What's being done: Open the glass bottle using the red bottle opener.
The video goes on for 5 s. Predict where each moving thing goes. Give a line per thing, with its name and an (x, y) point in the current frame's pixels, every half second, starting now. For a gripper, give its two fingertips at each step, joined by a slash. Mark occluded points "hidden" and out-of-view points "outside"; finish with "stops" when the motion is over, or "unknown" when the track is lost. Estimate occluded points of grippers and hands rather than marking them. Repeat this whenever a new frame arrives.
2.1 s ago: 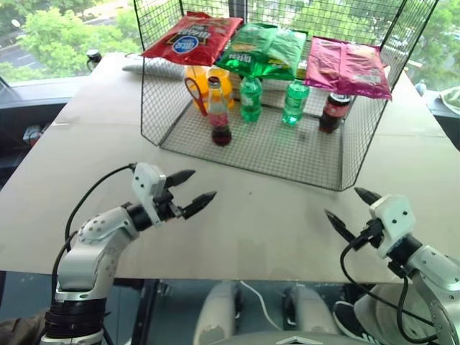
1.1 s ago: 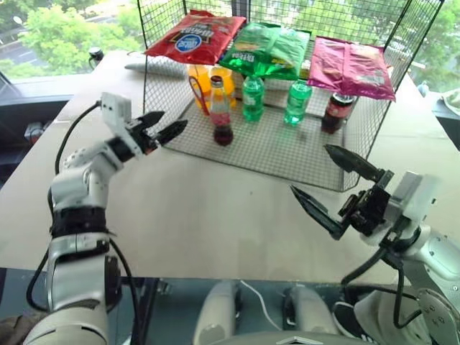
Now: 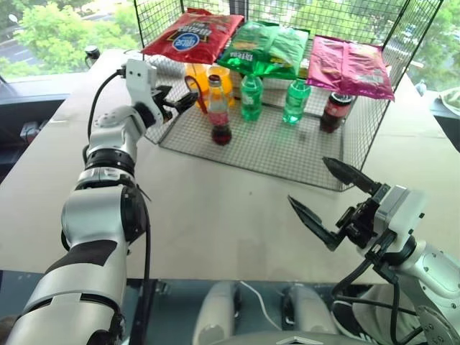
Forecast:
red bottle opener: (196, 94) (196, 93) (196, 90) (197, 88) (196, 92) (189, 102) (172, 117) (201, 143) (236, 155) (263, 166) (261, 171)
left gripper: (173, 86)/(199, 93) (179, 85)/(204, 91) (187, 85)/(203, 90) (192, 87)/(196, 90) (191, 92)/(195, 94) (183, 102)/(187, 105) (166, 117)/(168, 119) (196, 140)/(197, 143) (231, 150)/(232, 153) (259, 159)/(259, 163) (257, 164)/(257, 168)
right gripper: (323, 157)/(287, 196) (323, 157)/(287, 195) (322, 157)/(287, 195) (322, 156)/(286, 194) (321, 154)/(286, 192) (318, 157)/(284, 193) (311, 163)/(281, 194) (290, 167)/(268, 195) (270, 169)/(253, 192) (256, 173)/(242, 192) (258, 183)/(246, 202)

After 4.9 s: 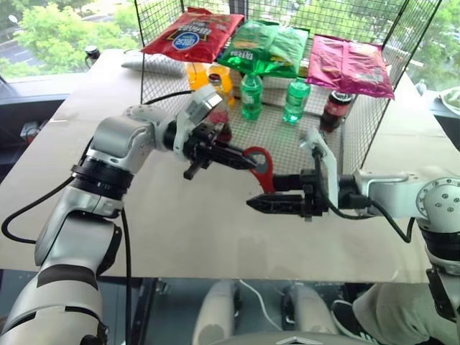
red bottle opener: (261, 170) (260, 176) (259, 176) (274, 170) (289, 164) (297, 163) (299, 165) (300, 167) (310, 163) (302, 146) (296, 145)
glass cola bottle: (219, 114) (219, 114) (219, 114) (219, 114) (219, 114) (220, 114) (222, 116) (224, 117) (240, 142) (263, 169) (271, 176)
metal bottle cap: (214, 79) (214, 79) (214, 79) (214, 79) (214, 79) (215, 80) (216, 81) (217, 83) (232, 106) (263, 137) (276, 146)
left gripper: (257, 163)/(257, 167) (257, 168)/(257, 172) (256, 169)/(256, 172) (225, 140)/(237, 147) (195, 112)/(219, 122) (189, 99)/(216, 111) (201, 103)/(226, 114) (213, 106)/(235, 118) (236, 131)/(255, 148) (263, 155)/(277, 178) (273, 157)/(285, 187)
right gripper: (259, 183)/(247, 202) (257, 185)/(244, 204) (253, 190)/(250, 195) (269, 182)/(266, 185) (285, 173)/(282, 176) (293, 171)/(290, 173) (295, 173)/(291, 176) (297, 175)/(293, 178) (307, 171)/(304, 174) (302, 149)/(298, 152) (299, 145)/(294, 150)

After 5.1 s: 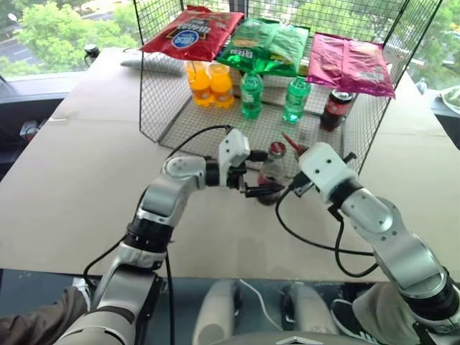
metal bottle cap: (277, 147) (279, 147) (278, 147) (278, 146) (278, 146) (280, 144) (282, 143) stops
left gripper: (274, 156)/(286, 188) (273, 150)/(286, 182) (275, 149)/(288, 182) (278, 151)/(291, 181) (282, 156)/(291, 177) (282, 156)/(292, 176) (283, 155)/(293, 175) stops
right gripper: (298, 145)/(294, 150) (303, 144)/(299, 149) (306, 144)/(301, 149) (306, 143)/(302, 149) (305, 143)/(301, 148) (298, 144)/(294, 150) (301, 139)/(297, 145) (300, 140)/(296, 146) (301, 138)/(298, 144) (303, 136)/(300, 142) (305, 134)/(301, 140)

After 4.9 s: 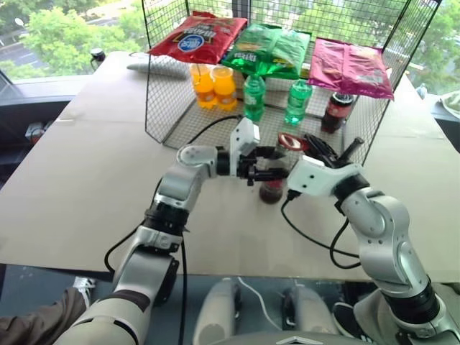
red bottle opener: (295, 143) (296, 142) (298, 141) (299, 140) (297, 138) (306, 130) (338, 137) (312, 203) (305, 205) stops
glass cola bottle: (276, 173) (276, 173) (277, 173) (278, 173) (279, 173) (279, 173) (277, 173) (272, 174) (267, 176) stops
metal bottle cap: (285, 142) (285, 142) (287, 142) (289, 142) (291, 141) hidden (274, 215) (271, 217) stops
left gripper: (286, 154)/(294, 173) (287, 154)/(295, 174) (289, 154)/(296, 175) (290, 154)/(298, 175) (291, 154)/(299, 174) (291, 154)/(299, 175) (288, 154)/(297, 175) (280, 153)/(292, 175) (267, 156)/(284, 178) (258, 154)/(274, 181) (245, 160)/(259, 186)
right gripper: (305, 134)/(301, 140) (306, 132)/(302, 138) (307, 128)/(304, 136) (307, 127)/(304, 134) (305, 126)/(303, 133) (311, 125)/(308, 131) (329, 148)/(325, 151) (307, 213)/(301, 217) (317, 208)/(297, 218) (321, 192)/(296, 210) (332, 198)/(307, 219)

